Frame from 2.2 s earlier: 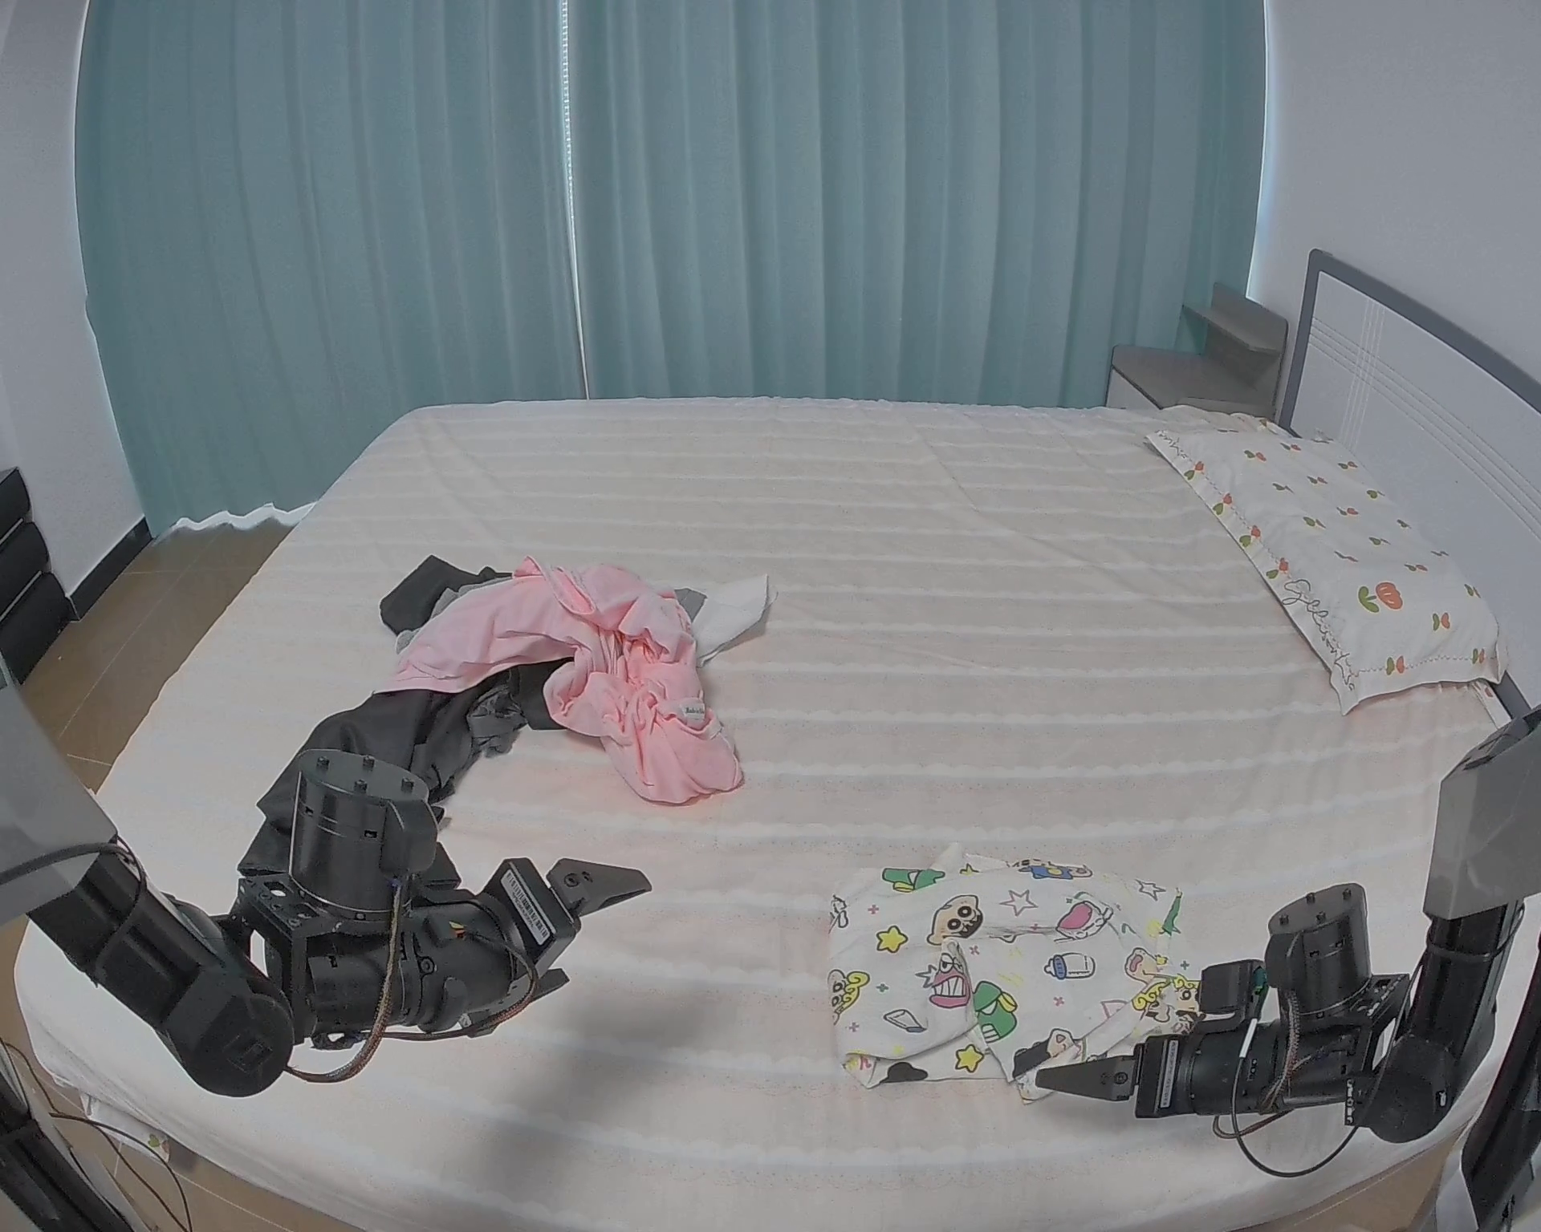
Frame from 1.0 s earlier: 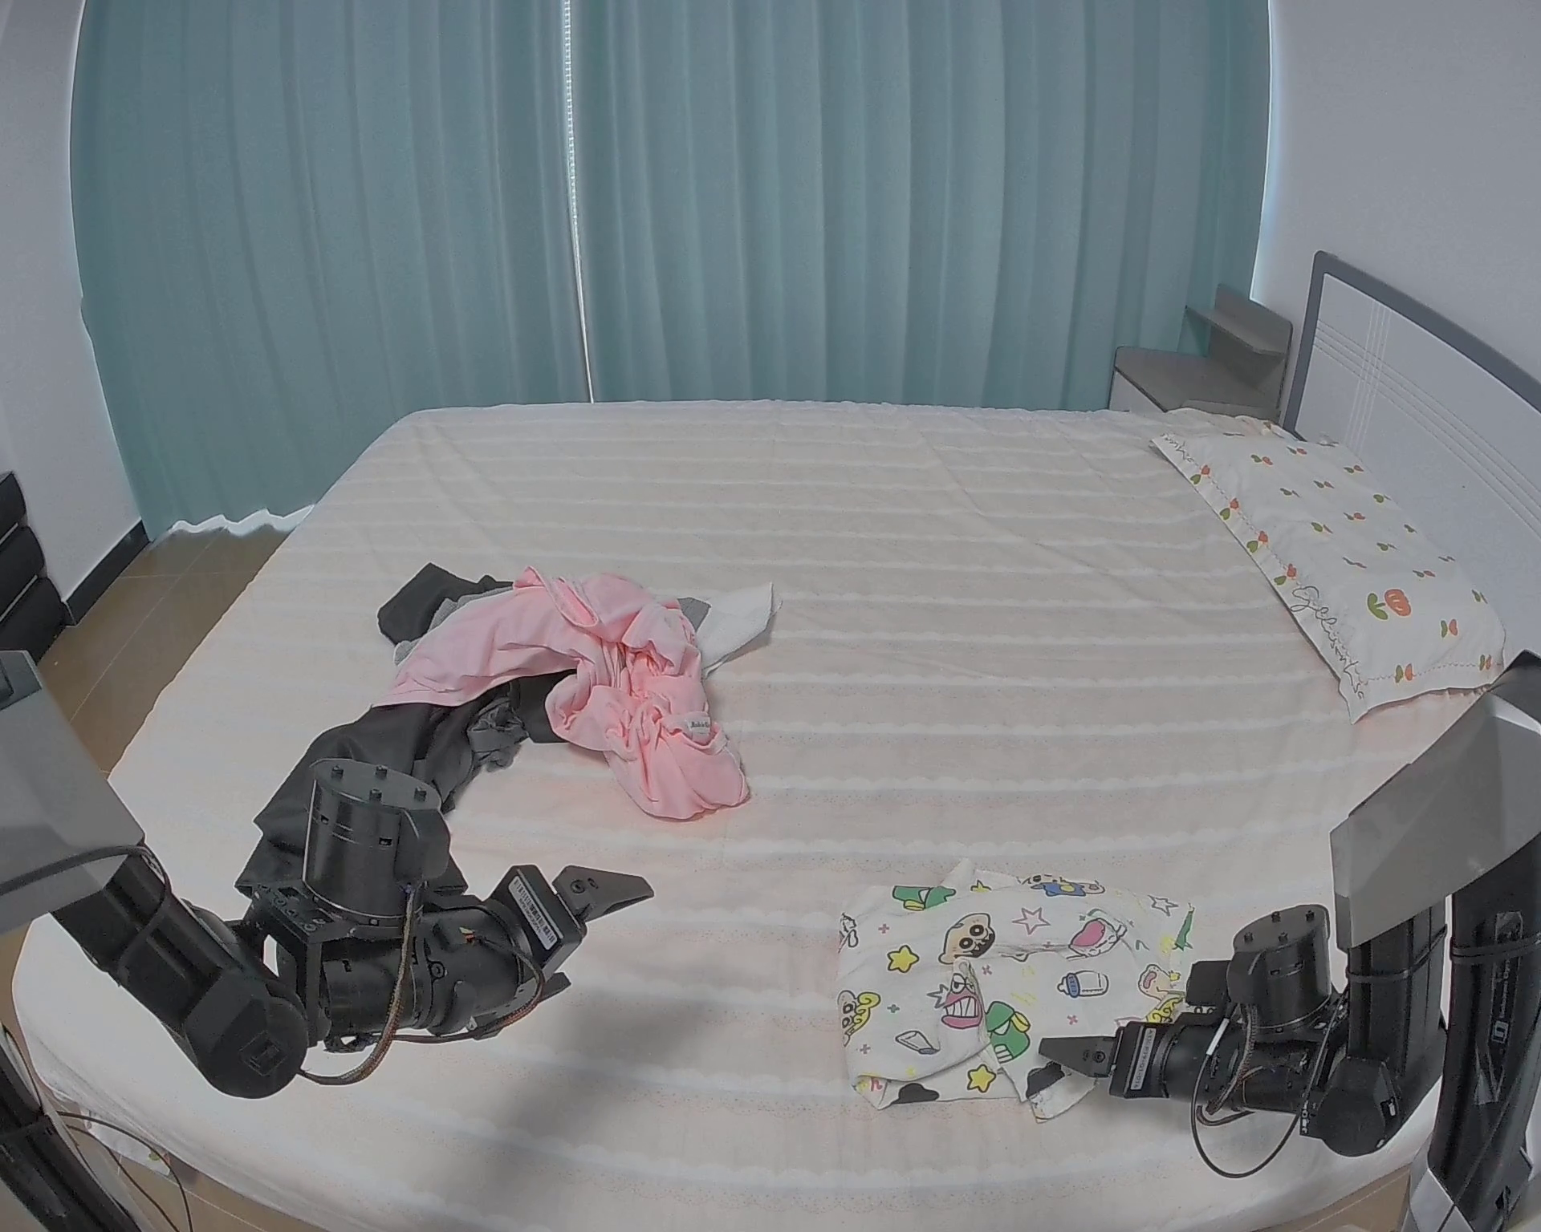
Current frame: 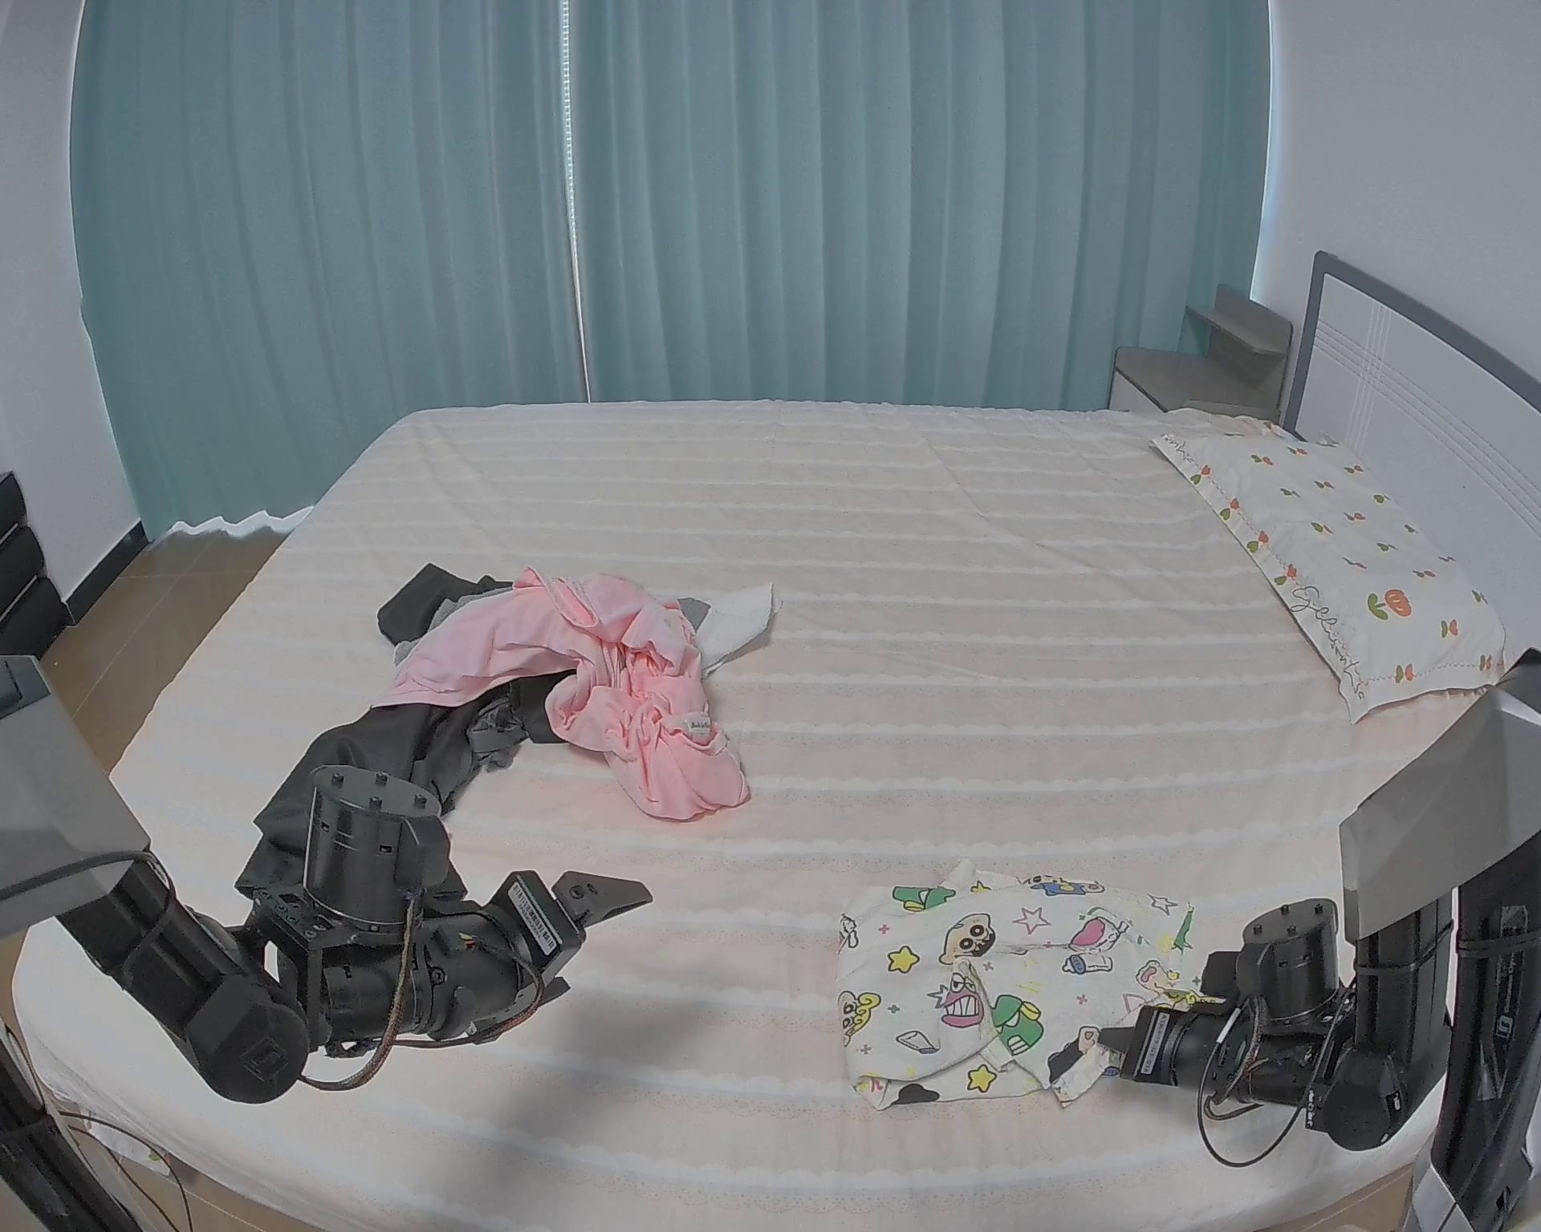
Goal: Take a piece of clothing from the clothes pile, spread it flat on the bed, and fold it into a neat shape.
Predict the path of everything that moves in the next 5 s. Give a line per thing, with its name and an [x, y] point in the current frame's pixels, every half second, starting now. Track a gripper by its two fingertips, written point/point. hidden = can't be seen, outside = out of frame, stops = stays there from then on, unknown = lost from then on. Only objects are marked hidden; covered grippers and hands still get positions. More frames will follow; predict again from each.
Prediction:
robot's left gripper: [564, 982]/[643, 898] [564, 983]/[643, 899] [565, 985]/[644, 901] [565, 986]/[644, 903] [565, 989]/[645, 906] [567, 993]/[646, 911] [577, 999]/[654, 918] [577, 1008]/[655, 929] stops
robot's right gripper: [1114, 1029]/[1117, 1030] [1160, 997]/[1164, 998] [1206, 1021]/[1210, 1021] [1219, 994]/[1224, 994] [1215, 999]/[1228, 997] [1195, 932]/[1268, 943] [1129, 889]/[1193, 919] [1145, 911]/[1153, 916] [1167, 857]/[1170, 859] [1158, 883]/[1199, 912] [1135, 902]/[1157, 918]

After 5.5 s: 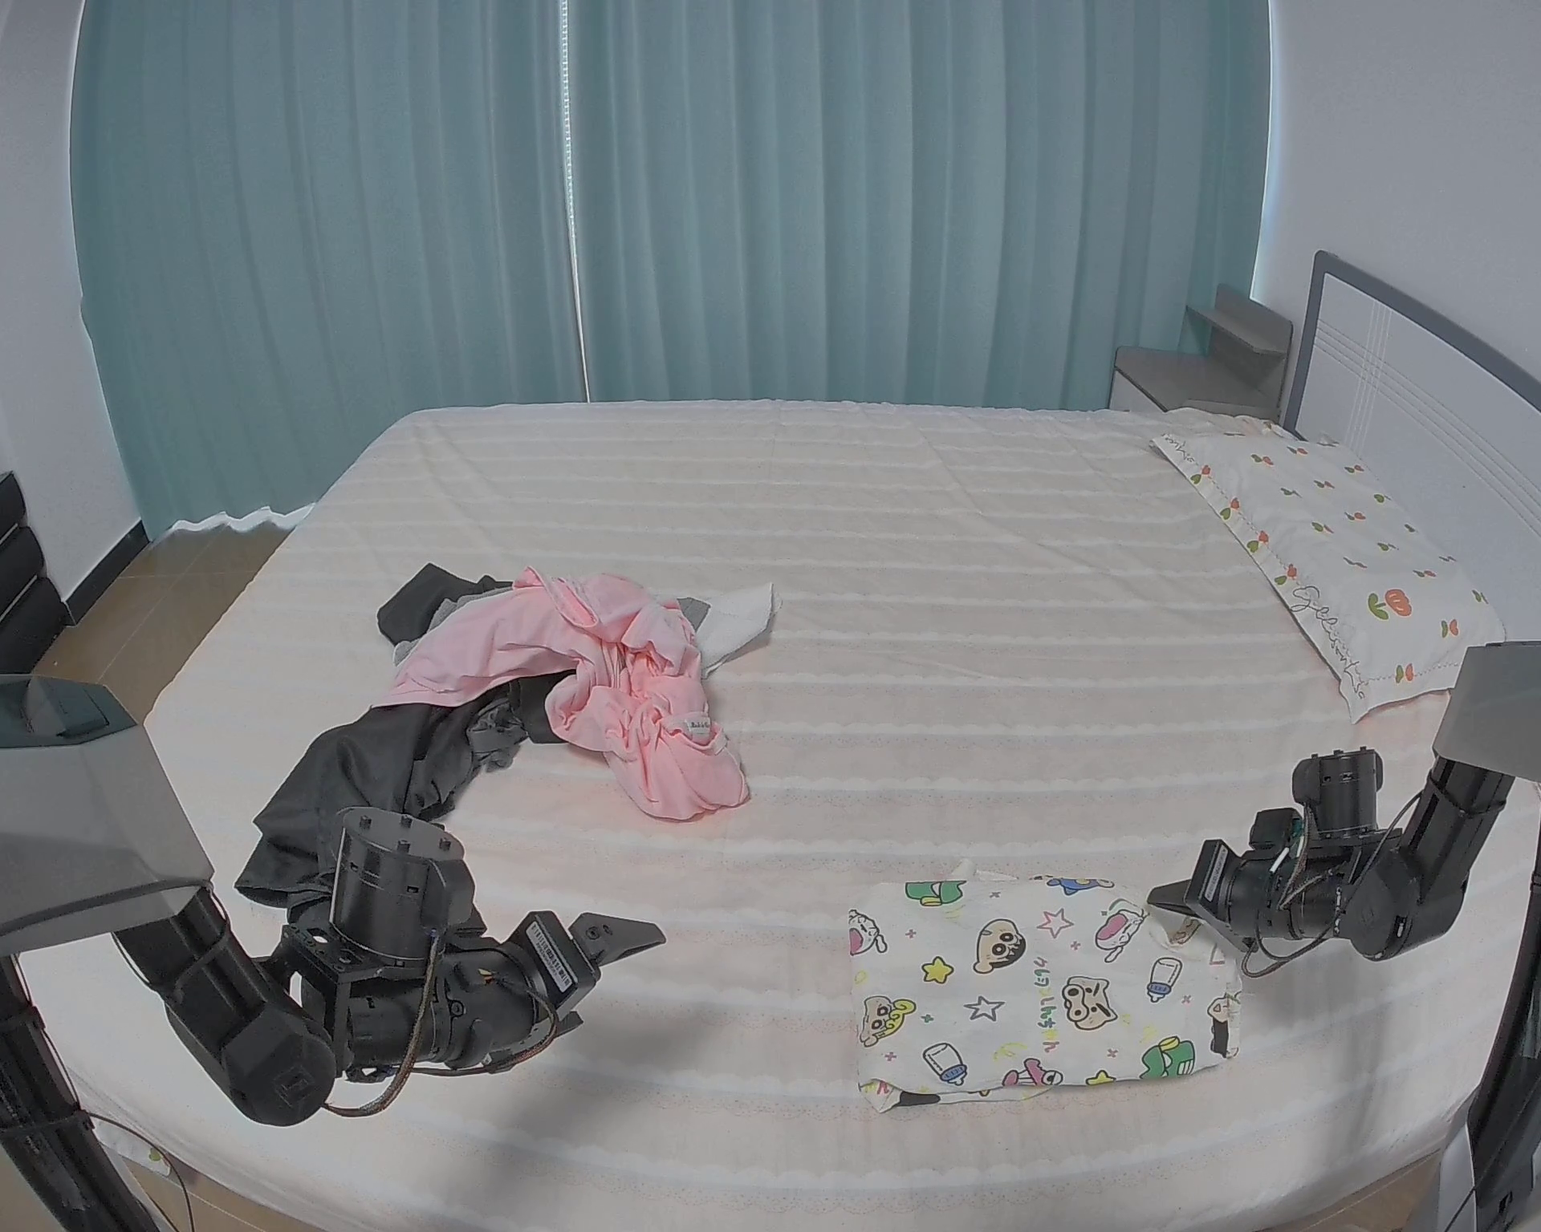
robot's left gripper: [577, 1016]/[656, 938] [577, 1017]/[656, 939] [577, 1019]/[656, 942] [577, 1019]/[656, 942] [576, 1019]/[656, 942] [575, 1018]/[655, 942] [582, 1005]/[662, 930] [662, 953]/[762, 900] [772, 978]/[877, 967] [765, 979]/[870, 990] [662, 1014]/[768, 1012]
robot's right gripper: [1156, 889]/[1159, 891] [1171, 888]/[1194, 905] [1145, 911]/[1181, 937] [1168, 902]/[1171, 904] [1200, 862]/[1202, 864] [1197, 889]/[1200, 891] [1187, 871]/[1228, 900] [1163, 913]/[1225, 941] [1134, 961]/[1204, 973] [1116, 976]/[1188, 987] [1149, 954]/[1216, 974]

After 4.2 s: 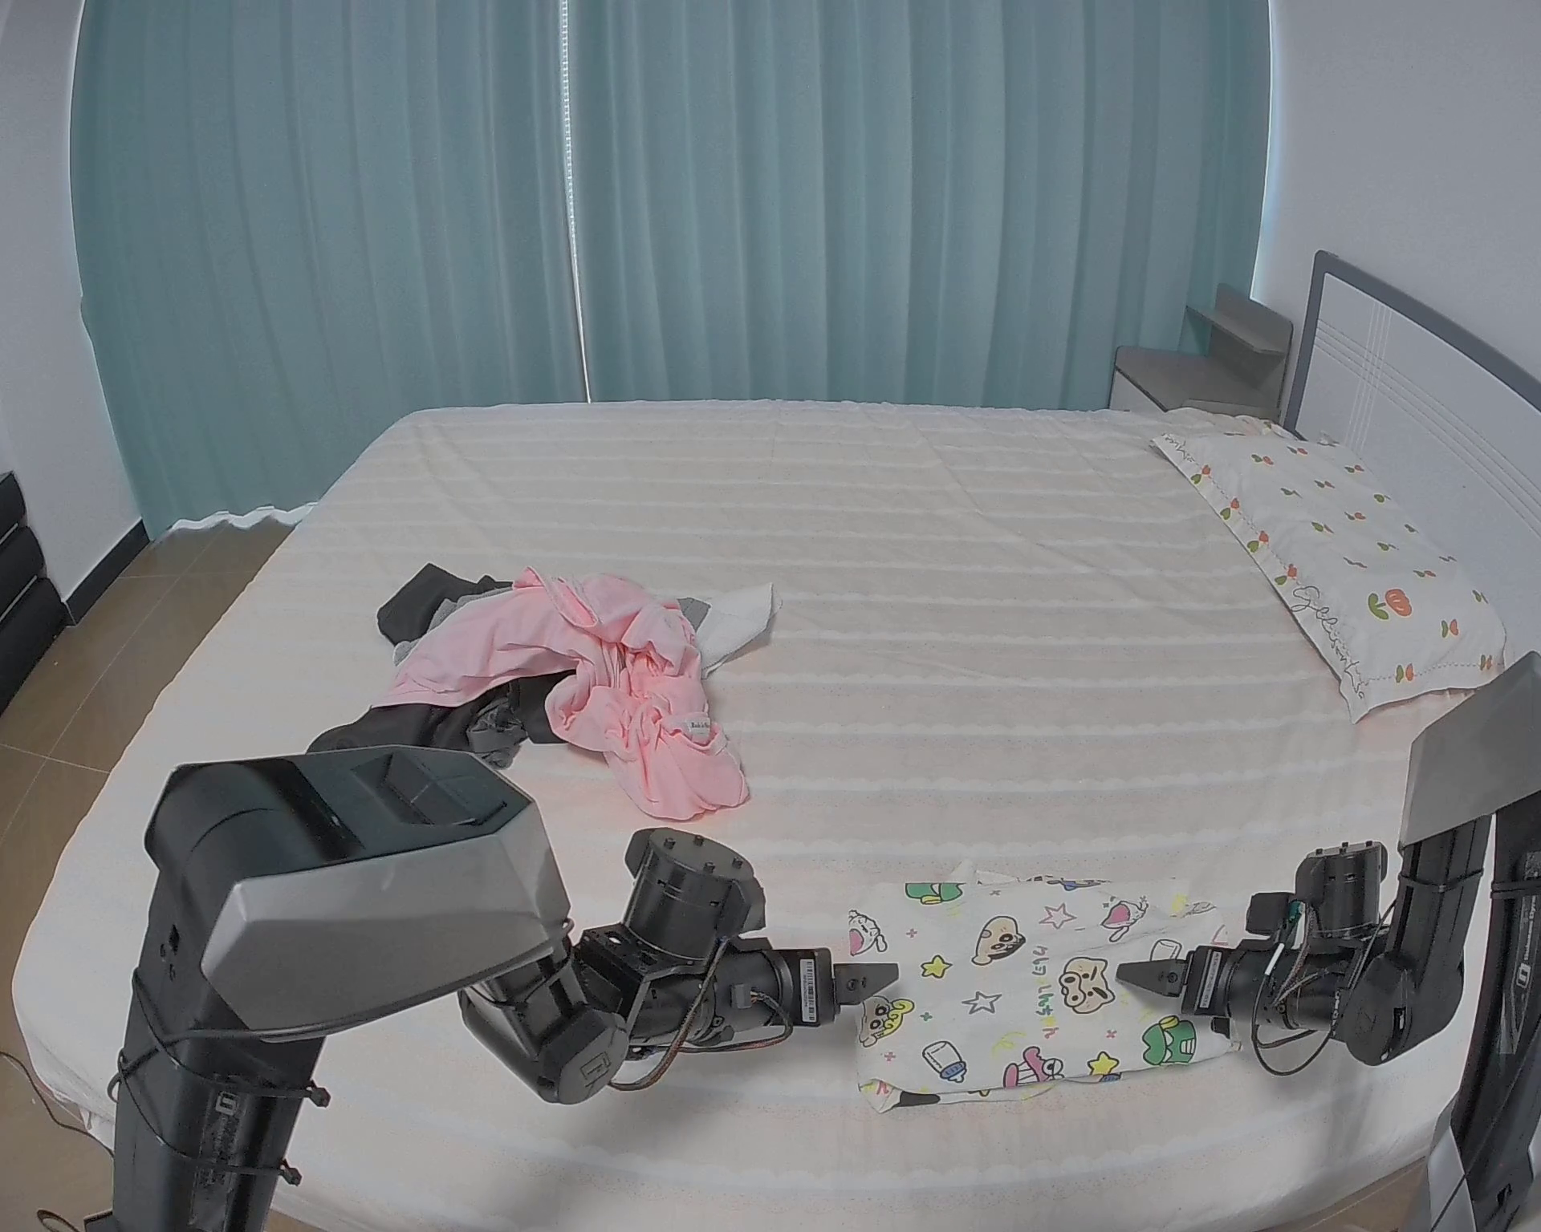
white cartoon-print garment: [1038, 987] [1038, 987] [1033, 989] [998, 994] [951, 1005] [946, 1011] [946, 1011] [945, 1011] [944, 1011] [942, 1005] [939, 997]
robot's left gripper: [787, 965]/[890, 968] [720, 1002]/[824, 1011] [662, 1020]/[770, 1019] [673, 1025]/[783, 1023] [717, 987]/[821, 965] [759, 983]/[864, 975] [815, 992]/[850, 991] [802, 1002]/[808, 1001] [787, 995]/[794, 994] [780, 976]/[786, 976] [769, 966]/[775, 965]
robot's right gripper: [1121, 969]/[1193, 978] [1122, 969]/[1193, 983] [1161, 944]/[1223, 967] [1163, 945]/[1225, 967] [1122, 973]/[1187, 988] [1063, 1004]/[1133, 1004] [1056, 1016]/[1098, 1013] [1075, 1015]/[1079, 1015] [1077, 1015]/[1081, 1015] [1073, 1013]/[1077, 1013] [1069, 1005]/[1072, 1004]

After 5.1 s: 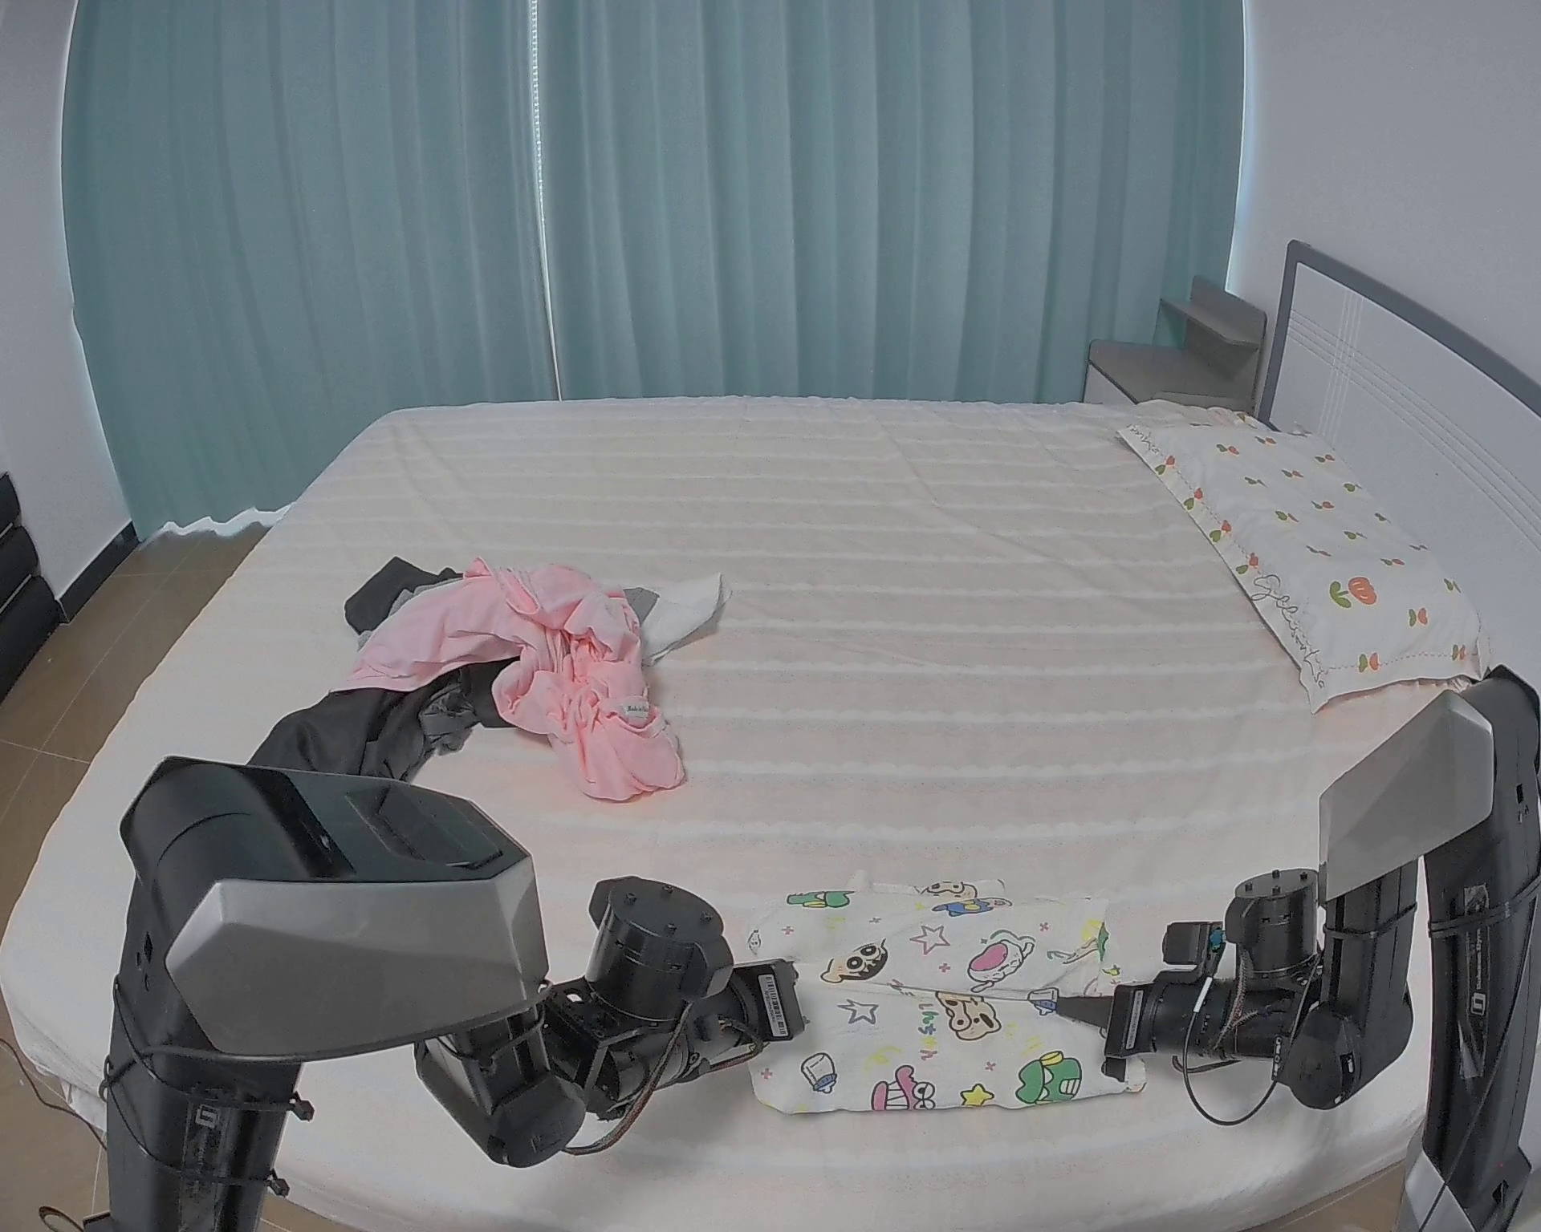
robot's left gripper: [767, 964]/[773, 963] [754, 968]/[760, 967] [738, 964]/[743, 963] [735, 969]/[740, 968] [742, 965]/[747, 965] [736, 968]/[761, 964] [650, 940]/[748, 903] [618, 934]/[708, 888] [616, 966]/[704, 925] [616, 983]/[704, 944] [616, 988]/[704, 950]
robot's right gripper: [1068, 1003]/[1072, 1003] [1063, 998]/[1067, 998] [1063, 998]/[1067, 997] [1061, 995]/[1073, 994] [1052, 979]/[1123, 976] [1057, 988]/[1129, 984] [1033, 971]/[1106, 964] [1079, 948]/[1082, 948] [1111, 900]/[1114, 901] [1110, 899]/[1117, 901] [1085, 963]/[1149, 961]

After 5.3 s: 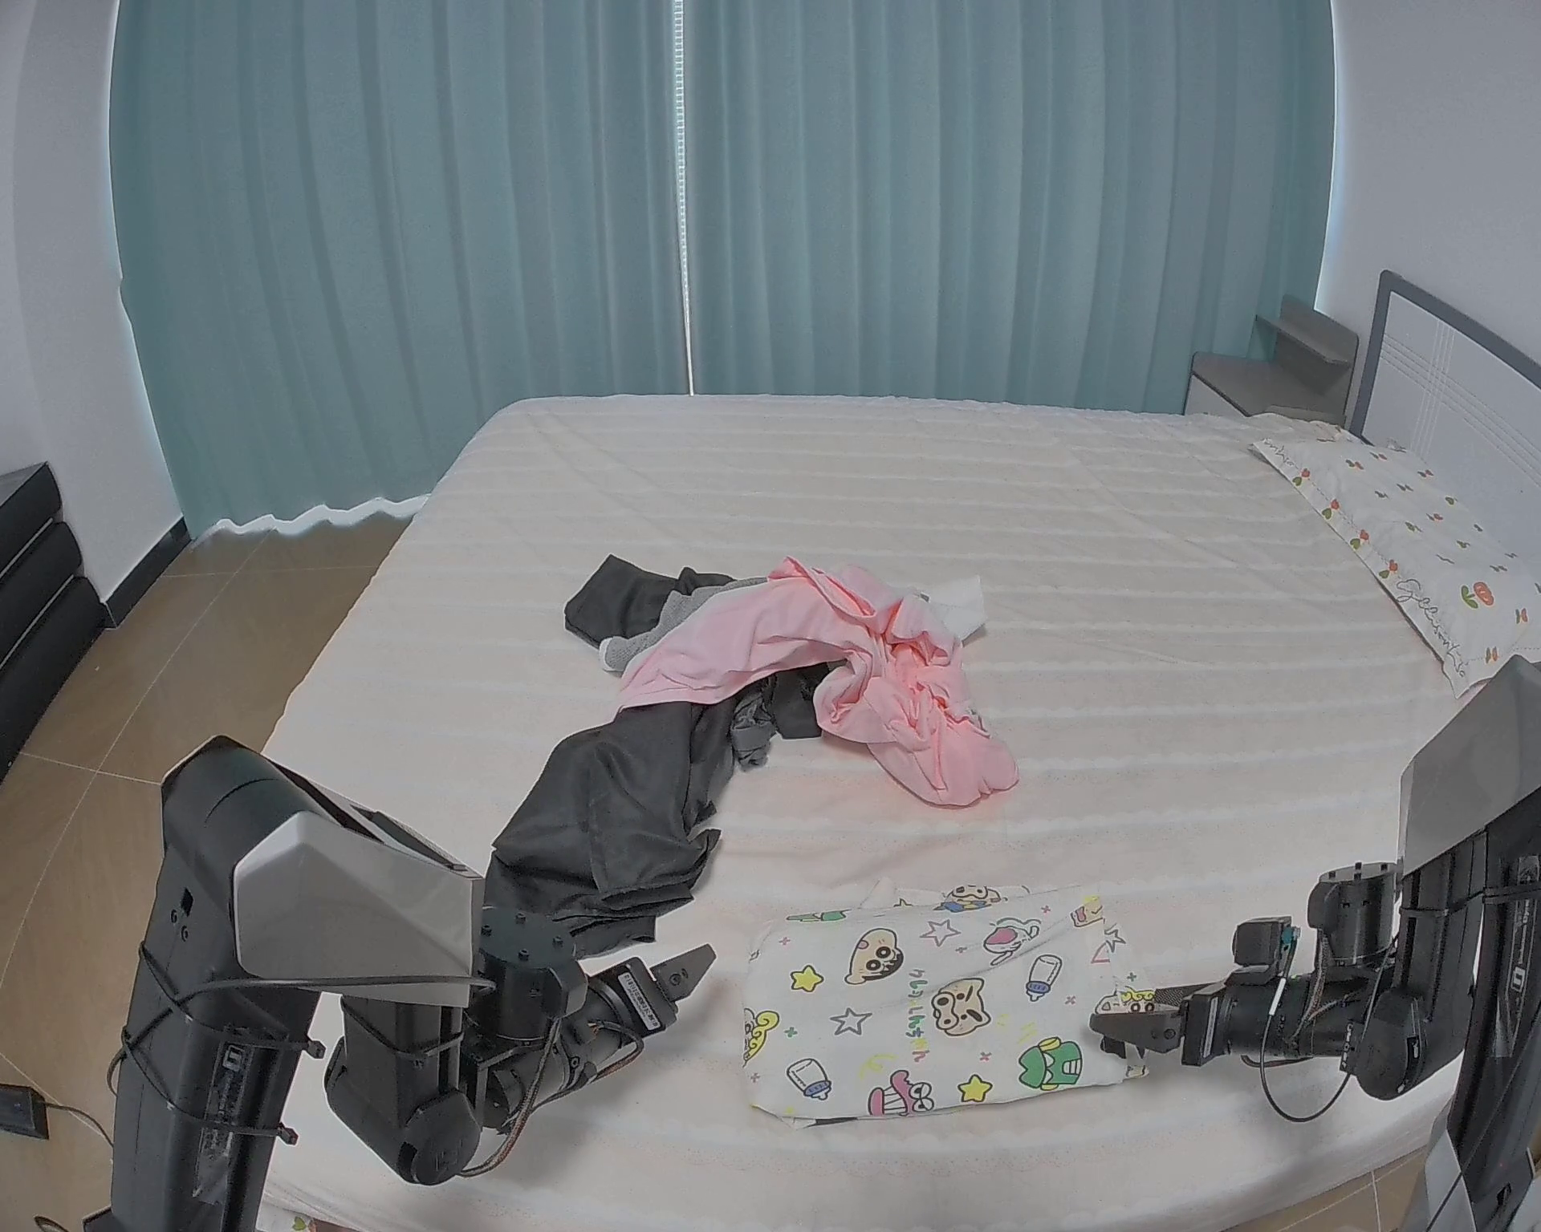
robot's right gripper: [1094, 1026]/[1156, 1003] [1090, 1035]/[1107, 1027] [1133, 1040]/[1137, 1039] [1113, 1058]/[1152, 1039] [1085, 1005]/[1150, 993] [1028, 935]/[1095, 941] [1010, 931]/[1079, 935] [1020, 927]/[1083, 926] [1073, 911]/[1076, 911] [1095, 891]/[1098, 892] [1065, 885]/[1131, 890]

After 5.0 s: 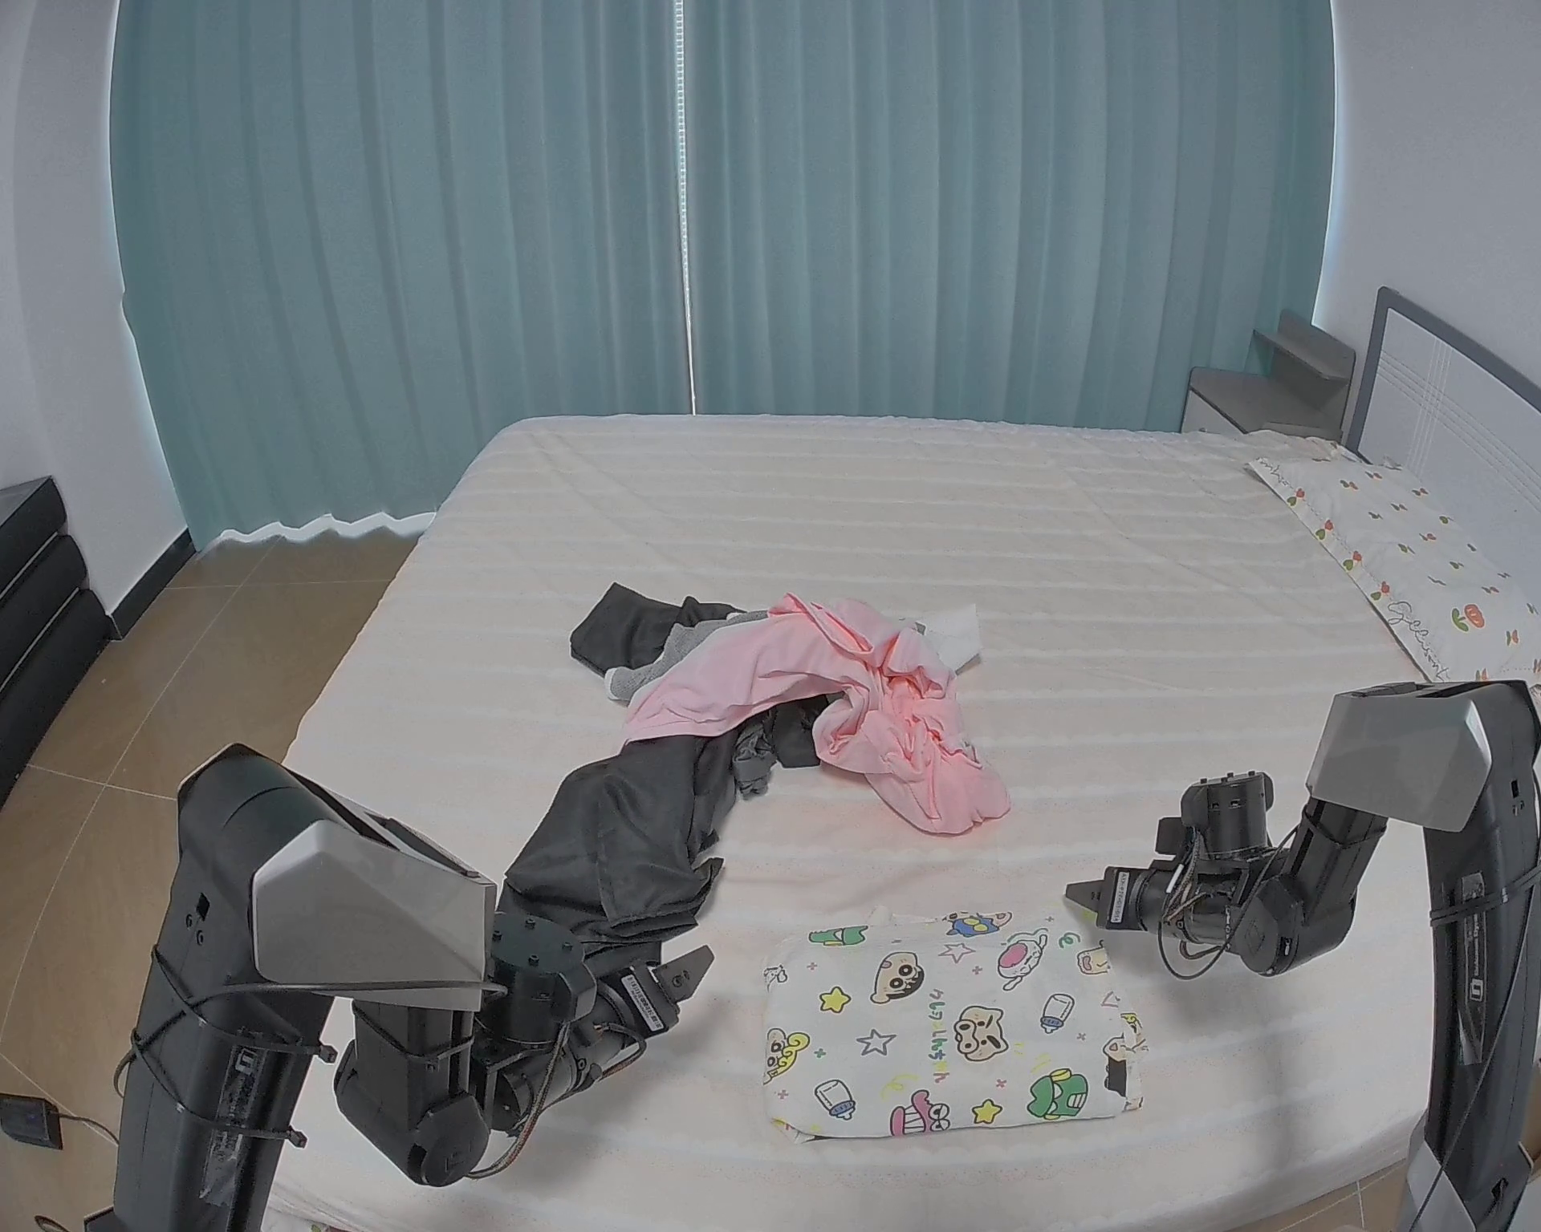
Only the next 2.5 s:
robot's left gripper: [612, 988]/[701, 950] [568, 883]/[664, 849] [372, 756]/[481, 718] [133, 769]/[242, 756] [10, 931]/[107, 951] [80, 1011]/[185, 1075]
robot's right gripper: [1065, 885]/[1131, 890] [1124, 788]/[1201, 811] [1297, 681]/[1366, 715] [1423, 841]/[1478, 835] [1444, 1004]/[1528, 938] [1460, 1020]/outside

